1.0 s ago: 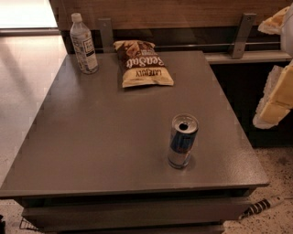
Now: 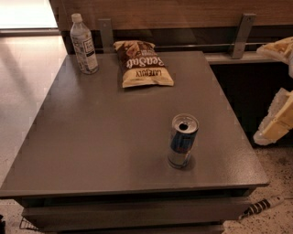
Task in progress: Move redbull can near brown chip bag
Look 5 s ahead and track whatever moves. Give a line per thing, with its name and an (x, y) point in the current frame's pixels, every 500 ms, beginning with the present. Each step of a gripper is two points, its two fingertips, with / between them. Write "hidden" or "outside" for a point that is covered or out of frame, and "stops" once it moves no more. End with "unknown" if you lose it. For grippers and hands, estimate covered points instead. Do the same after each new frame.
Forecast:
Red Bull can: (183, 141) (183, 141) (183, 141) (183, 141) (183, 141) (183, 141) (183, 141) (182, 141) (181, 142) (181, 140) (186, 114)
robot gripper: (256, 140)/(258, 51) (238, 152)/(239, 67) (205, 164)/(207, 82) (184, 165)/(189, 86) (176, 167)/(184, 92) (178, 170)/(185, 96) (174, 167)/(182, 105) (169, 158)/(176, 115) (167, 144)/(169, 123) (167, 140)/(169, 122) (172, 112)/(175, 97)

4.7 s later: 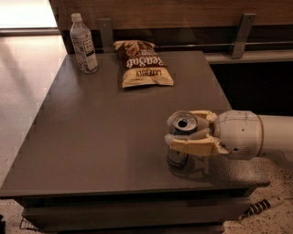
Red Bull can: (181, 139) (189, 102) (197, 65) (199, 40) (204, 27) (207, 40) (200, 51) (191, 58) (188, 60) stops
robot gripper: (167, 139)/(169, 121) (175, 98)/(178, 85) (184, 58)/(186, 49) (188, 33)/(191, 26) (193, 21)/(196, 16) (196, 34)/(199, 28) (190, 45)/(193, 39) (182, 51)/(185, 45) (179, 54)/(183, 48) stops

